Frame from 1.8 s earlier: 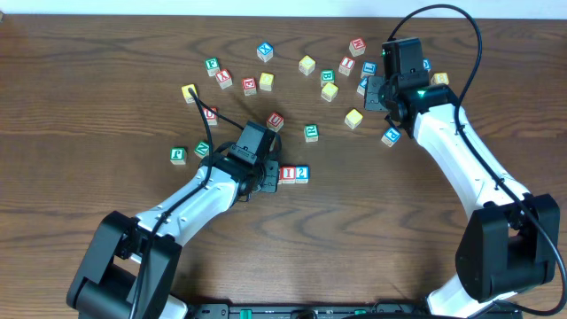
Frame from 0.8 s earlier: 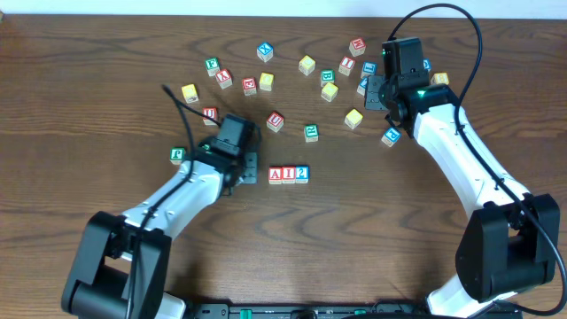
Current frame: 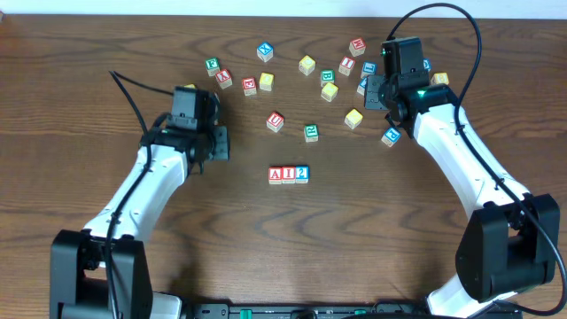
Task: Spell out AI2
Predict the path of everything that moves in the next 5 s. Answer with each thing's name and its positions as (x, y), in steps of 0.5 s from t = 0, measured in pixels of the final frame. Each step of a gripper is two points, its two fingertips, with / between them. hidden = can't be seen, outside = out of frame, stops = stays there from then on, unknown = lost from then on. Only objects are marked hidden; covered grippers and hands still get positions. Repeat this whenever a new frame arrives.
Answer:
robot's left gripper: (215, 141)/(217, 141) (223, 133)/(224, 133) (241, 138)/(243, 138) (253, 168)/(254, 168) (255, 176)/(257, 176) (267, 185)/(268, 185) (280, 193)/(281, 193) (281, 196)/(282, 196) (277, 192)/(278, 192) stops

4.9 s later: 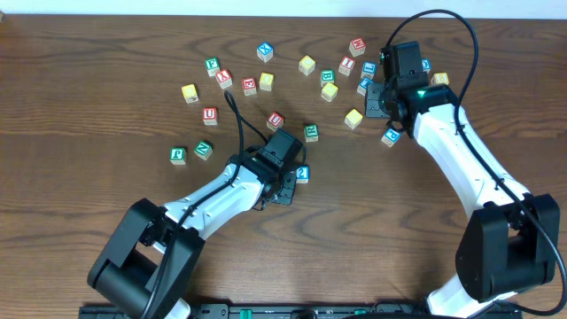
robot's left gripper: (277, 188)/(279, 188) (278, 187)/(279, 188) (278, 186)/(279, 187) (278, 185)/(279, 185) (277, 186)/(279, 186) (277, 184)/(278, 184) (237, 143)/(261, 147) (214, 123)/(259, 126) (214, 122)/(259, 126) (214, 122)/(259, 126) (211, 144)/(255, 148)
robot's right gripper: (382, 98)/(382, 98) (382, 98)/(382, 98) (382, 98)/(382, 98) (382, 98)/(382, 98) (382, 98)/(382, 98) (382, 98)/(382, 98) (381, 94)/(386, 94) (379, 82)/(429, 81) stops

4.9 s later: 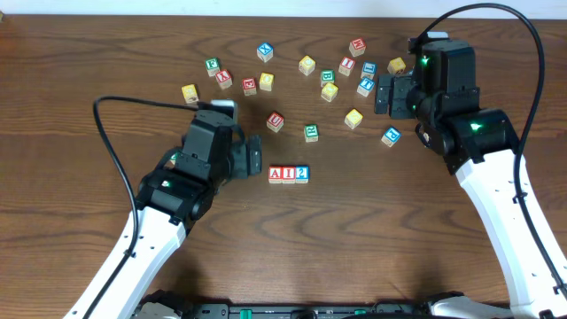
robot's left gripper: (211, 142)/(255, 146) (197, 154)/(244, 161) (162, 168)/(208, 170) (143, 168)/(195, 170) (150, 174)/(198, 178) stops
robot's right gripper: (380, 83)/(430, 82) (380, 83)/(430, 82) (380, 82)/(430, 82) (380, 83)/(430, 82) (380, 83)/(430, 82) (380, 82)/(430, 82) (380, 82)/(430, 82) (380, 82)/(430, 82) (384, 77)/(435, 76) (396, 118)/(450, 113) (405, 163)/(457, 160)

